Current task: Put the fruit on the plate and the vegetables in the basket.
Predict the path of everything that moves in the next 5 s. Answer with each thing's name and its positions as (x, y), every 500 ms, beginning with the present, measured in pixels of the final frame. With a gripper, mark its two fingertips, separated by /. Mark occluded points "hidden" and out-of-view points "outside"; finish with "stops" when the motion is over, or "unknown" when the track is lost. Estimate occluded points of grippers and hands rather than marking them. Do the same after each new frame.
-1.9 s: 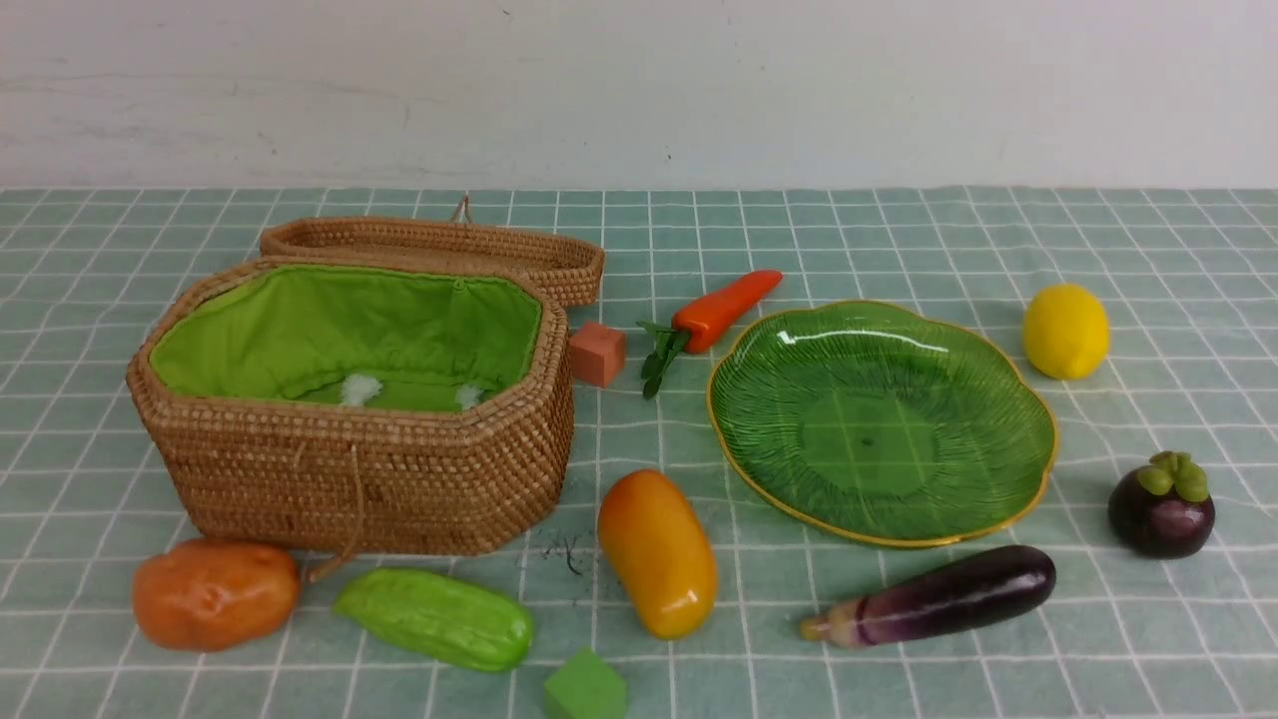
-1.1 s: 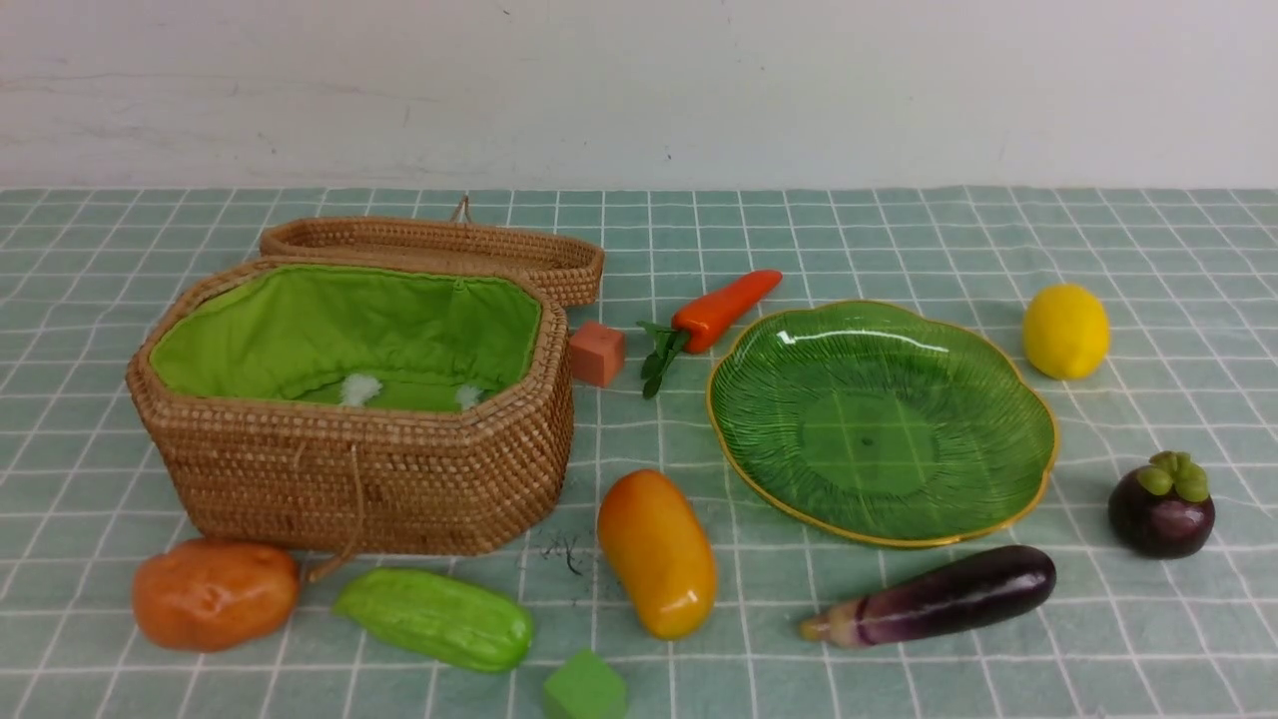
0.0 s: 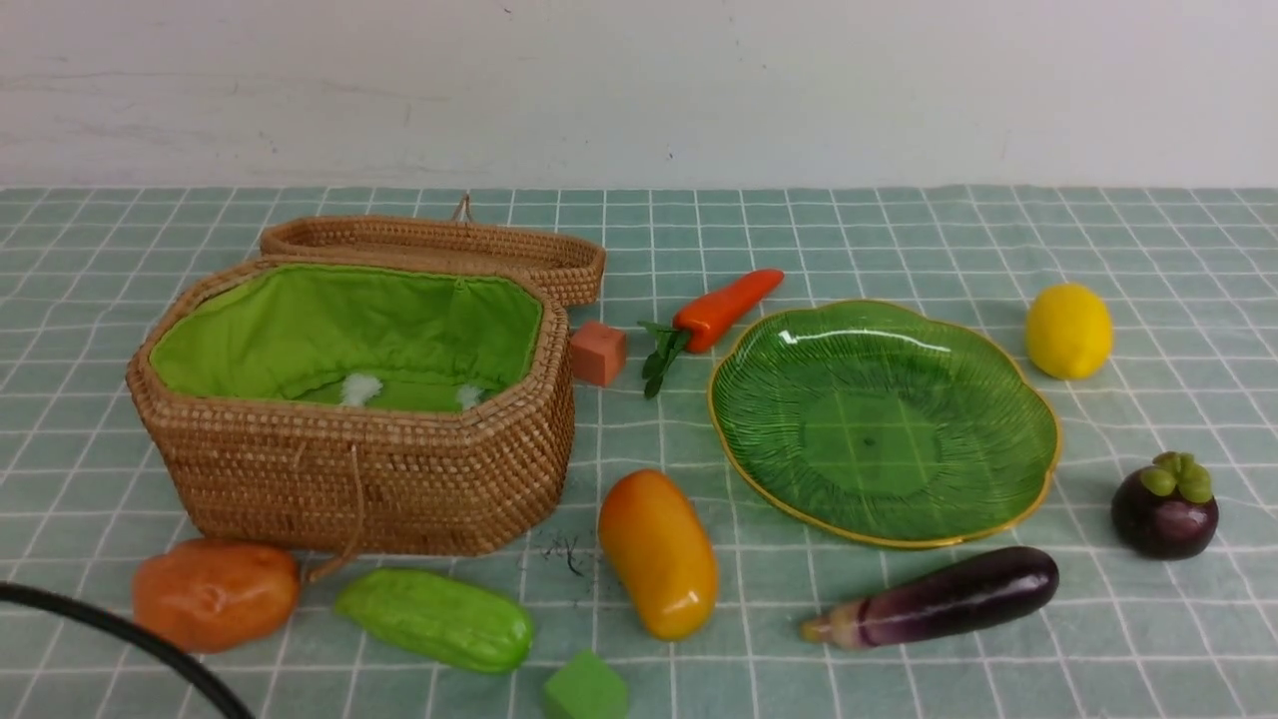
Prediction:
brown potato: (216, 593) (216, 593) (216, 593) (216, 593) (220, 590) (223, 585) (214, 596) (190, 653) (191, 656) (181, 660) (226, 585)
robot's left gripper: outside (147, 673)/(147, 673) (160, 625)/(160, 626) (204, 540)/(226, 649) (229, 531)/(234, 635) (238, 532)/(243, 633) (232, 545)/(233, 639) (192, 611)/(198, 710) (212, 606)/(219, 711) (218, 616)/(225, 713) (206, 518)/(246, 616)

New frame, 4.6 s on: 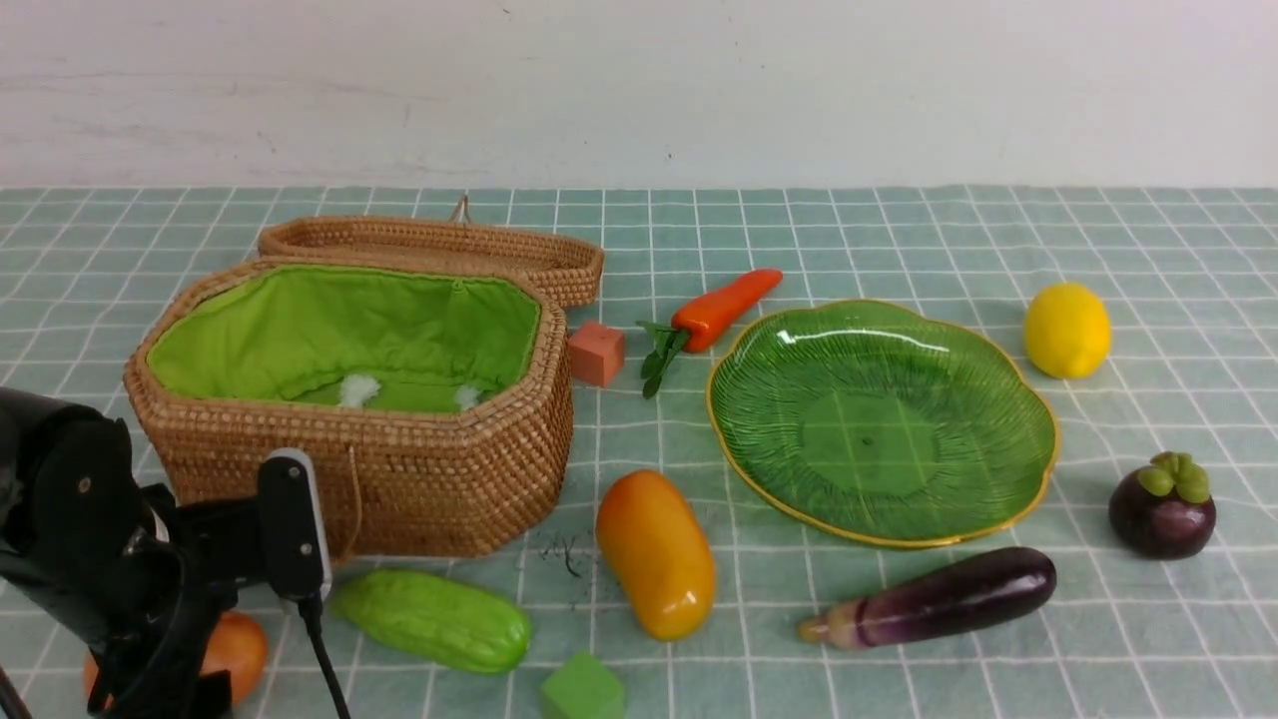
brown potato: (178, 661) (238, 567) (299, 472) (359, 377) hidden hidden hidden hidden hidden (323, 425) hidden
green cucumber: (435, 617) (435, 617) (435, 617) (435, 617) (435, 617) (435, 617) (395, 620) (365, 618) (339, 464) (353, 342) hidden
robot's left gripper: (210, 622)/outside (223, 435)/(269, 533) (301, 236)/(344, 325) (299, 214)/(346, 317) (411, 514)/(412, 520) (477, 592)/(465, 699) (482, 623)/(462, 695) (472, 616)/(459, 687) (415, 243)/(433, 320) (400, 246)/(432, 326) (493, 368)/(542, 398)

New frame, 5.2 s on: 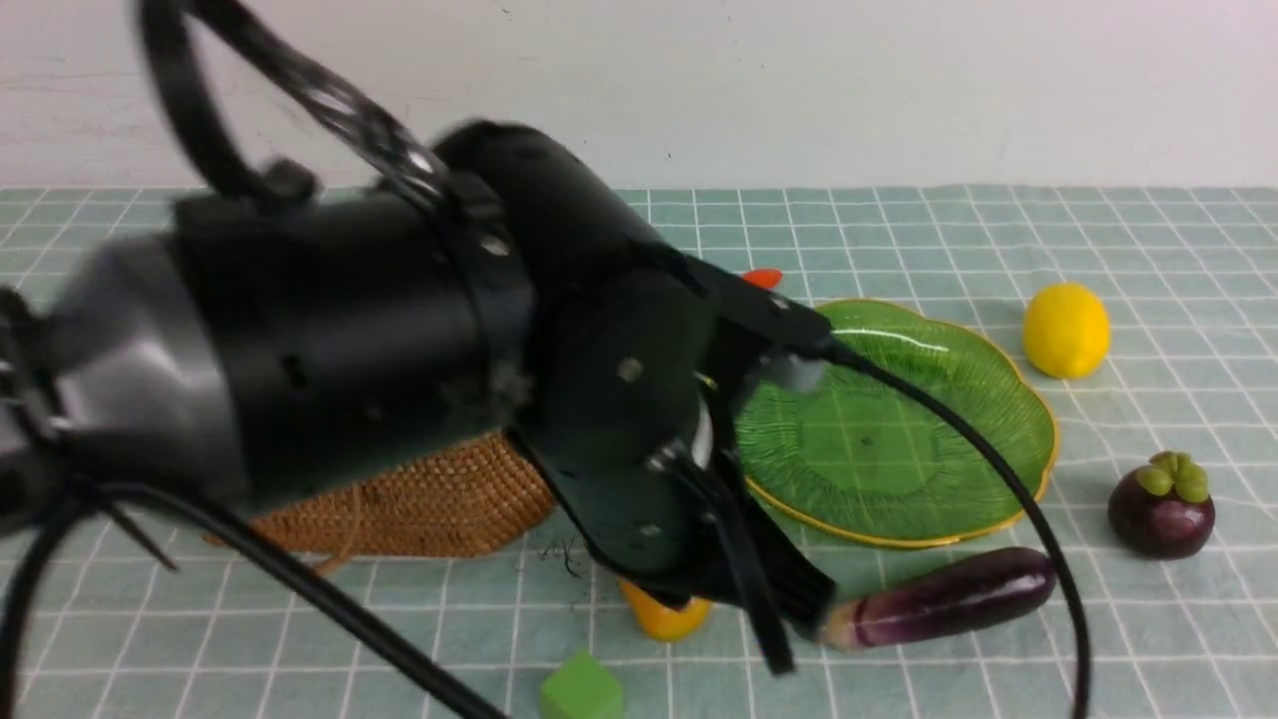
orange mango: (657, 553) (657, 553) (660, 553) (663, 553) (663, 571) (690, 526) (716, 481) (851, 429) (915, 435) stops
robot's left gripper: (684, 566)/(684, 566) (621, 554)/(723, 572) (620, 523)/(709, 542) (626, 534)/(715, 554) (623, 541)/(718, 560) (624, 555)/(716, 573) (624, 550)/(718, 569) (842, 363)/(936, 393) (862, 369)/(959, 415) (799, 340)/(817, 349) (666, 273)/(679, 278)

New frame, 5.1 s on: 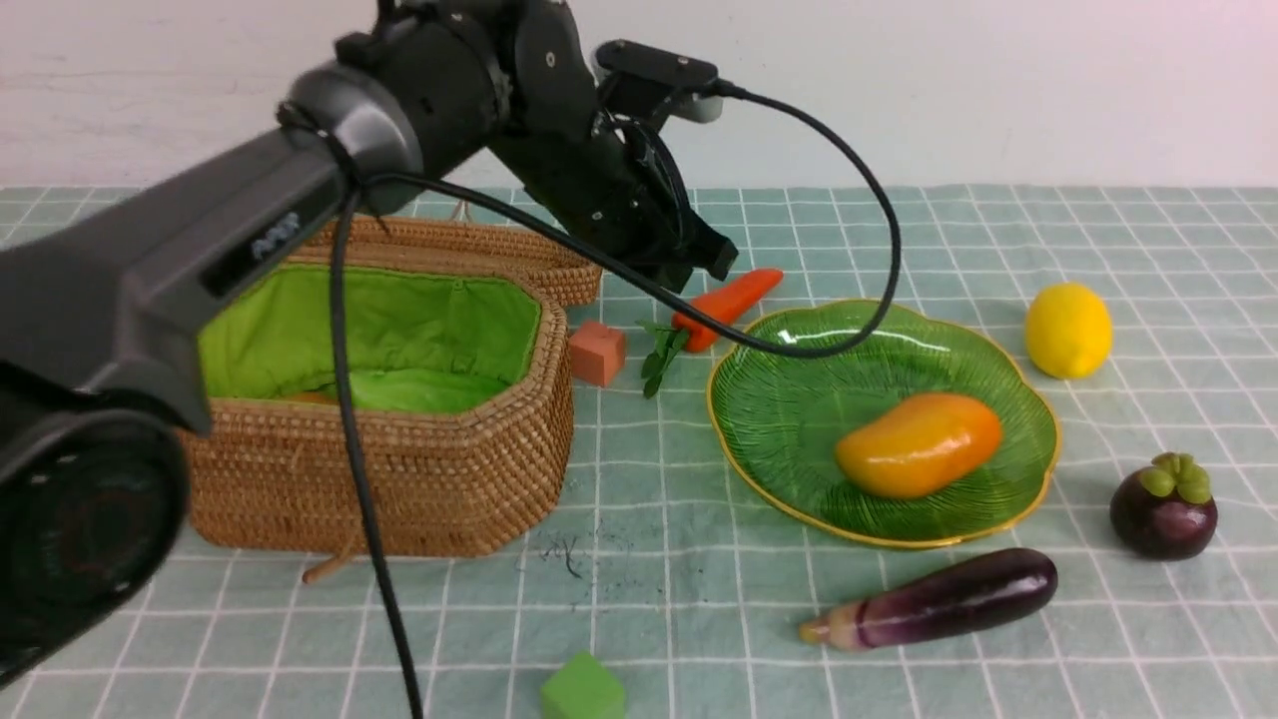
robot's left gripper: (674, 273)/(689, 280) (662, 257)/(711, 287) (665, 271)/(710, 307) (689, 283)/(728, 320) (686, 295)/(723, 333) (690, 276)/(722, 311) (688, 278)/(719, 315) (687, 295)/(717, 331) (695, 301)/(707, 315) (701, 308)/(701, 308) (703, 273)/(713, 283)

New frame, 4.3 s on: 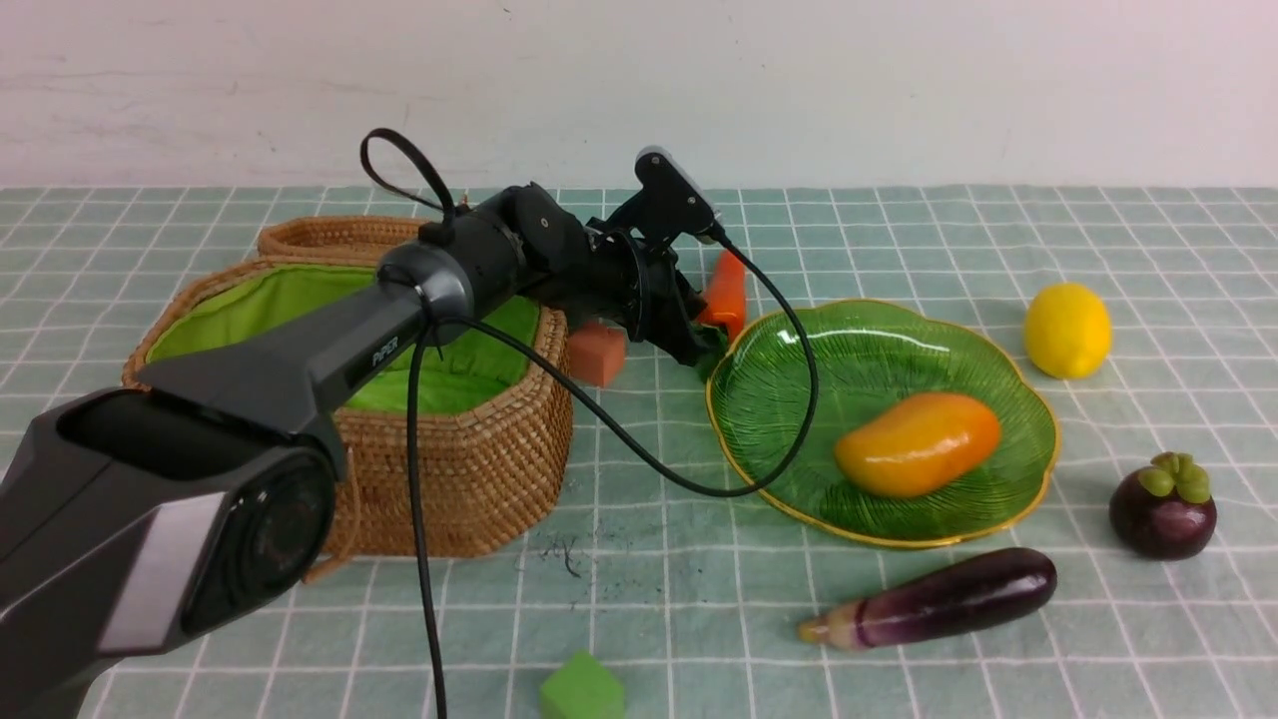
orange carrot with green leaves: (721, 308) (722, 308) (722, 308) (723, 308) (724, 308) (725, 308) (720, 308) (714, 306) (712, 286) (708, 272) (641, 240)
robot's left gripper: (701, 308)/(701, 308) (703, 298)/(705, 300) (700, 266)/(722, 283) (688, 294)/(725, 320) (691, 284)/(728, 310) (691, 296)/(737, 322) (685, 313)/(731, 340) (688, 323)/(715, 340) (687, 325)/(687, 325) (690, 255)/(690, 255) (646, 229)/(646, 229)

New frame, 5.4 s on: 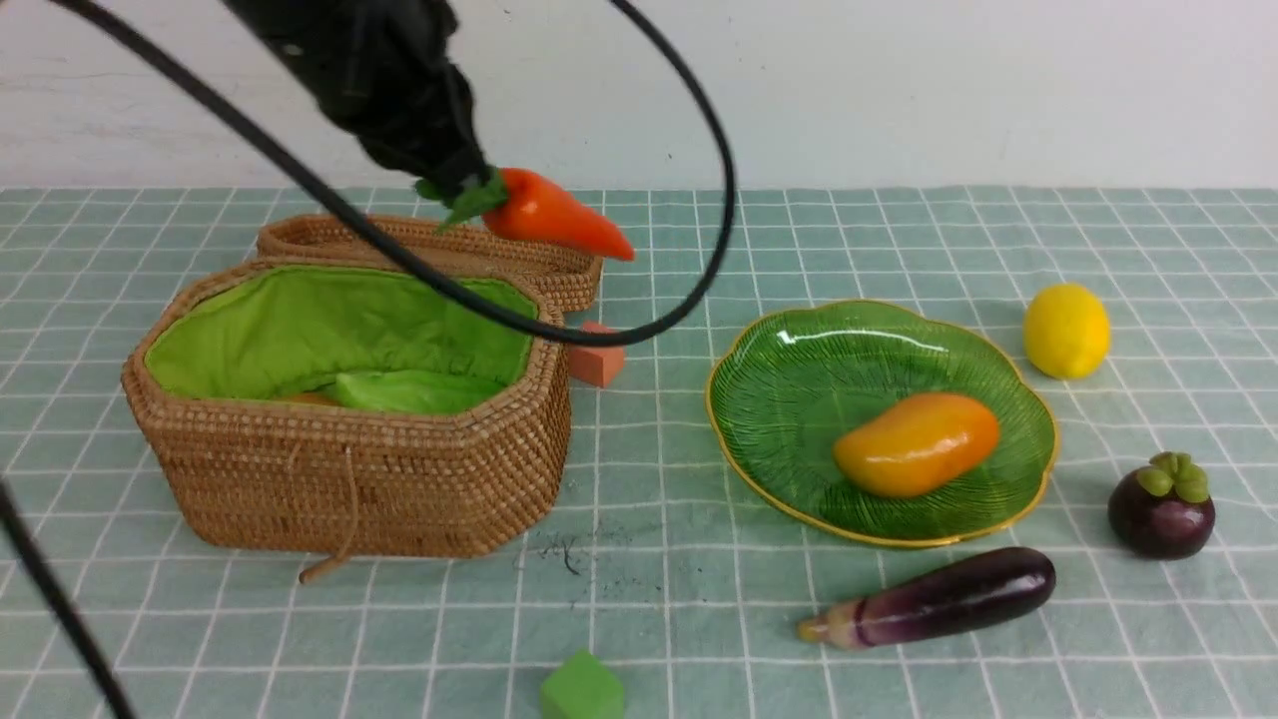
orange carrot with green leaves: (535, 210) (379, 346) (330, 366) stops
robot's left gripper: (466, 181)/(466, 181) (315, 322)/(317, 324) (194, 262)/(278, 312) (298, 253)/(298, 253) (285, 675)/(285, 675) (241, 619)/(241, 619) (217, 615)/(217, 615) (216, 615)/(216, 615) (224, 617)/(224, 617) (276, 615)/(276, 615) (277, 616)/(277, 616)
robot's right gripper: outside outside outside (1133, 534)/(1166, 525) (1022, 641)/(1040, 606) (918, 700)/(894, 606) (884, 681)/(859, 597) (897, 690)/(867, 610) (894, 676)/(877, 631) stops

